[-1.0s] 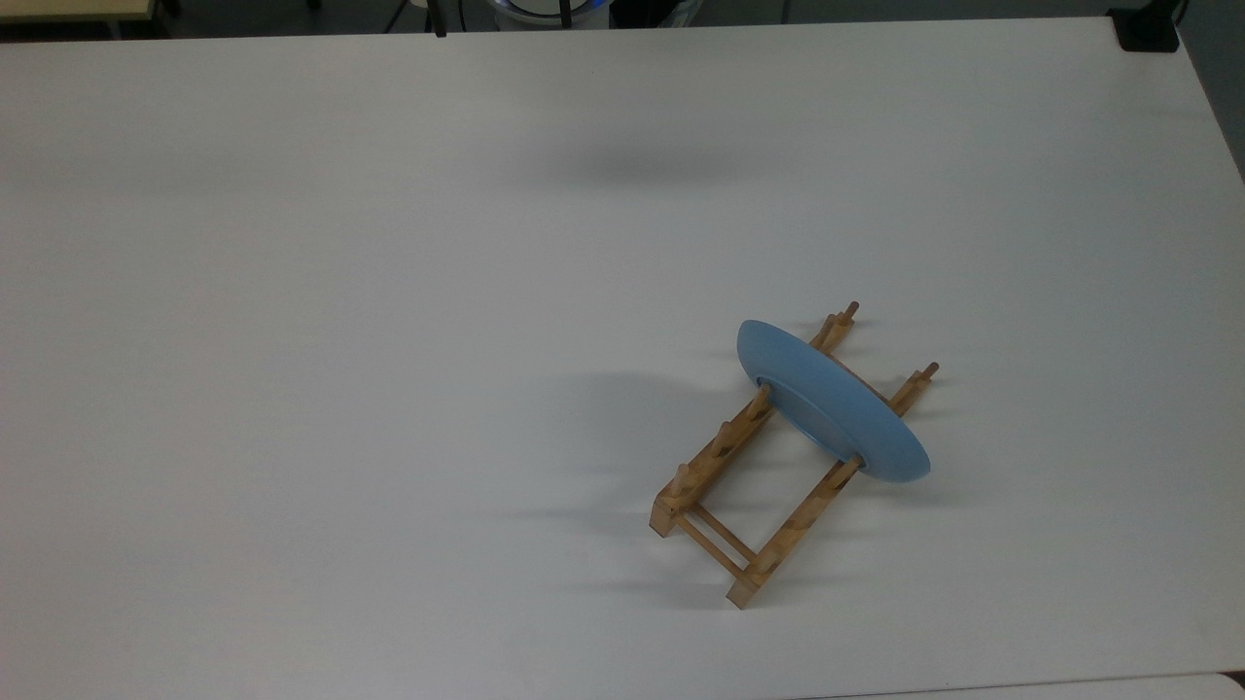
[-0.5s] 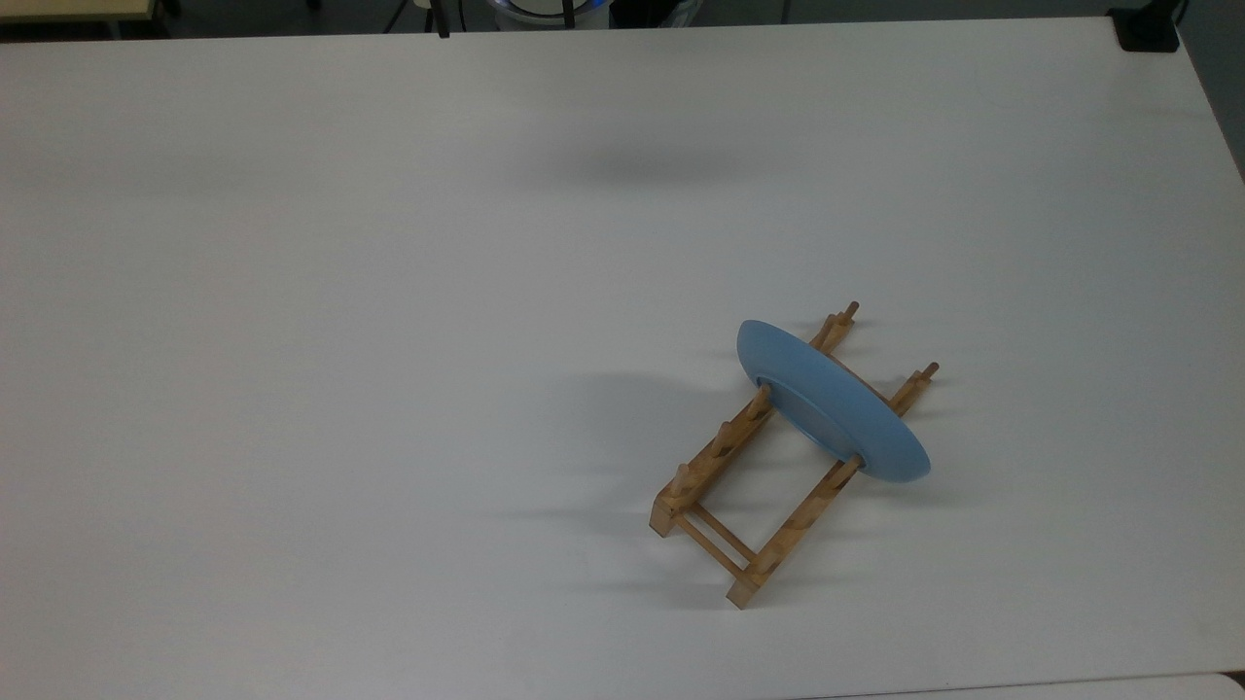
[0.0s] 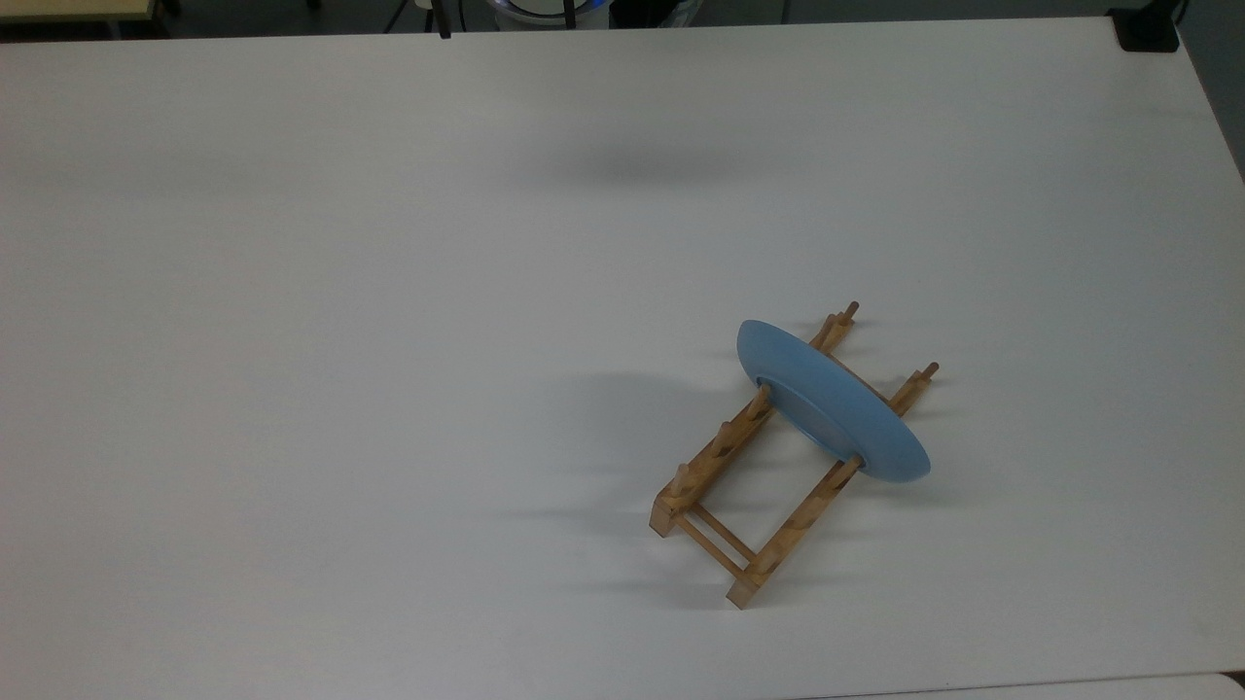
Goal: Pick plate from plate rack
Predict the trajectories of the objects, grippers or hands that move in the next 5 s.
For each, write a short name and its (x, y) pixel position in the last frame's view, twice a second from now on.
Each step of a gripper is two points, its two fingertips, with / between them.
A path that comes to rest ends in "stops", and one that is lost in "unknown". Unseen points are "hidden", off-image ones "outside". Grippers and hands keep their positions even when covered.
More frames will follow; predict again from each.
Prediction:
blue plate: (833, 401) (833, 401) (833, 401) (833, 401) (833, 401) (833, 401) (833, 401) (852, 412) (879, 410) (836, 374) (686, 253)
gripper: (454, 32)/(568, 26) (455, 34)/(568, 28) (475, 68)/(588, 49) (582, 139)/(701, 129) (697, 255)/(801, 271) (722, 327)/(817, 348) (750, 364)/(799, 375) (770, 367)/(789, 371) (780, 347)/(788, 349) (734, 297)/(742, 299) (584, 203)/(592, 204)

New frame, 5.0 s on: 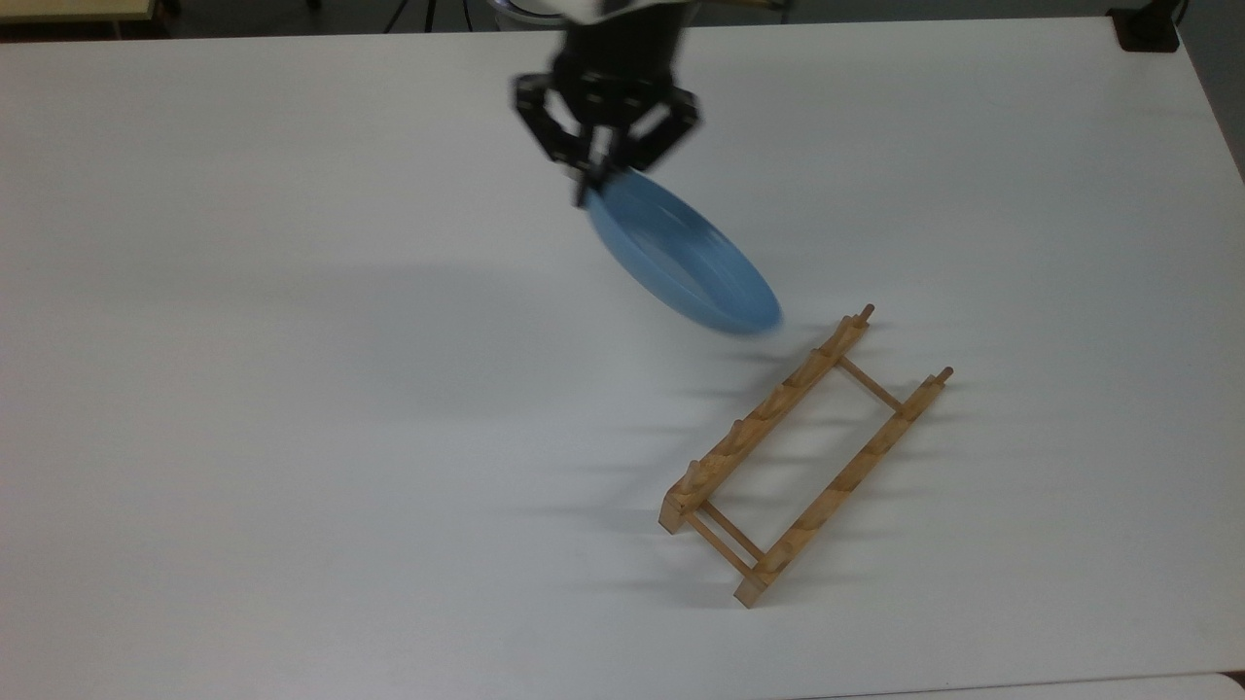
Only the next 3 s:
blue plate: (683, 251) (562, 188) (512, 242) (514, 255) stops
gripper: (580, 201)/(588, 202) (461, 165)/(468, 164) (422, 240)/(428, 240) (414, 251)/(436, 249) (371, 237)/(457, 237) (389, 101)/(490, 117) outside/(548, 10)

